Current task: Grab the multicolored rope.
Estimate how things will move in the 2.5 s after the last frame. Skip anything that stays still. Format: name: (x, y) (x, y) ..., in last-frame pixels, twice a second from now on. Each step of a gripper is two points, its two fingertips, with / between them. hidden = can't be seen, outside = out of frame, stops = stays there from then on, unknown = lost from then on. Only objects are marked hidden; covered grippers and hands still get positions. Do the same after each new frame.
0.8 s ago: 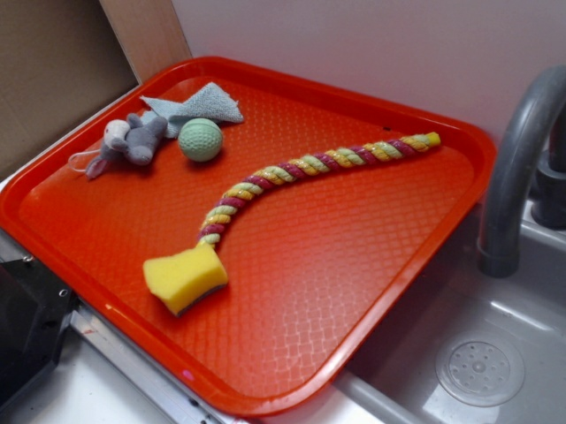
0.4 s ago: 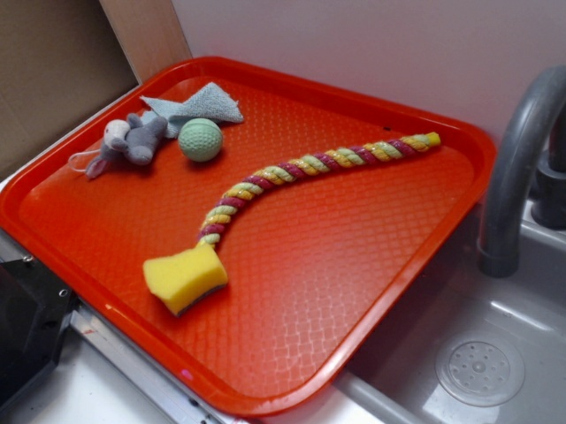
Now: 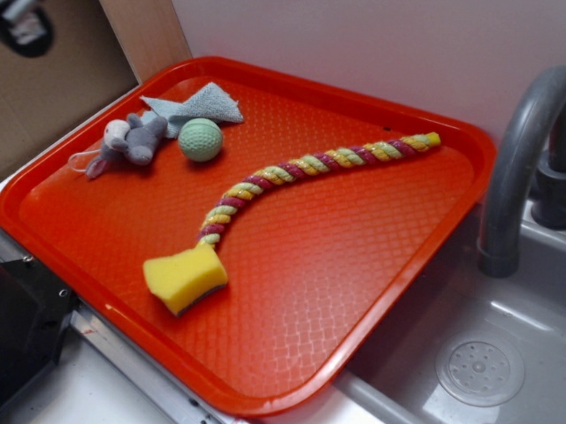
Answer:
robot's right gripper: (50, 25)/(88, 44) (168, 48)/(208, 77) (249, 92)/(288, 130) (273, 126)/(309, 165) (294, 172)/(324, 212) (304, 184)/(329, 215)

